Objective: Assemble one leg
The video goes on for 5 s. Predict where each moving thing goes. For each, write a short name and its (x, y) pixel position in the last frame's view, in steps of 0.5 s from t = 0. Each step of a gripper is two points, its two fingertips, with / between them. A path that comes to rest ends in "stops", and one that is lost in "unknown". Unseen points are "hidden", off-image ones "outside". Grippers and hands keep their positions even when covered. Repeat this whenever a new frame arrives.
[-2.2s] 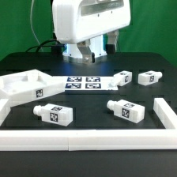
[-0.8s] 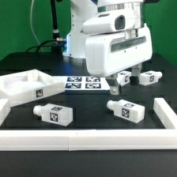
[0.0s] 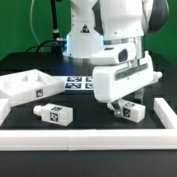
white table leg with tags: (127, 110) (129, 109) (129, 92) (130, 80) (131, 81) (132, 84) (134, 85) (136, 86) stops
gripper: (124, 116)/(138, 107) (125, 115)/(133, 110) (118, 95)/(127, 92) (123, 84)/(132, 81) (128, 83)/(138, 82) (128, 87)/(138, 85) (129, 89)/(140, 88) (132, 89)/(142, 88) (118, 82)/(141, 79) (91, 65)/(114, 62) (84, 70)/(106, 67)

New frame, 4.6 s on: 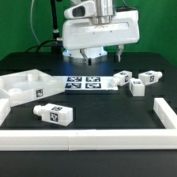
white square tabletop: (25, 86) (25, 86) (25, 86) (25, 86) (25, 86) (23, 87) (29, 79) (41, 76) (67, 74) (78, 74) (93, 82)
gripper: (91, 66)/(114, 63) (76, 71)/(98, 67) (42, 73)/(63, 70) (42, 74)/(64, 70) (33, 80)/(54, 76) (36, 81)/(49, 78) (47, 75)/(49, 75) (64, 64)/(65, 64) (83, 62)/(84, 62) (94, 63)/(95, 63) (109, 74)/(109, 74)

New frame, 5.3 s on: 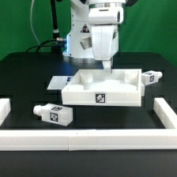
white square tabletop: (103, 88) (133, 100) (131, 103) (123, 109) (126, 113) (125, 115) (127, 118) stops
gripper: (108, 74)/(109, 74) (123, 86)/(122, 85) (119, 87)/(118, 86) (114, 94)/(114, 93) (119, 98)/(119, 98) (119, 99)/(118, 98) (119, 102)/(118, 101) (120, 105)/(117, 98) (134, 79)/(135, 74) (140, 79)/(136, 76) (139, 79)/(148, 75)

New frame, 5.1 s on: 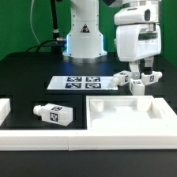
gripper: (140, 79)/(148, 75) (143, 77)/(151, 73) (141, 79)/(150, 75) (140, 77)/(162, 73) (139, 77)/(163, 74) (136, 78)/(161, 76) (132, 79)/(157, 77) (138, 78)/(163, 76) (131, 82)/(155, 82) (129, 84)/(153, 84) (129, 91)/(152, 91)

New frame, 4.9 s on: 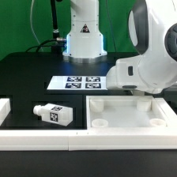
white table leg with tags: (137, 87) (138, 87) (146, 77) (154, 69) (162, 67) (165, 78) (165, 87) (158, 95) (161, 101) (165, 100) (163, 100)
gripper: (129, 91)/(152, 91) (135, 91)/(146, 91) (141, 70)/(153, 69) (153, 71)/(165, 70) (162, 59)/(175, 57) (161, 69)/(175, 67) (161, 71)/(175, 70) (154, 80)/(169, 79) (156, 86)/(170, 85) (161, 86)/(175, 84) (158, 85)/(172, 83)

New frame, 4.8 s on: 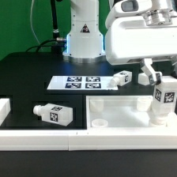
white table leg with tags: (165, 99) (162, 102) (160, 106) stops
gripper: (160, 84)/(174, 82) (156, 89)/(170, 88) (156, 92)/(169, 91) (150, 93)/(175, 90) (145, 89)/(175, 86) (148, 98)/outside (150, 103)/(175, 98) (155, 102)/(170, 100) (152, 101)/(167, 103) (152, 101)/(165, 104) (155, 100)/(163, 104)

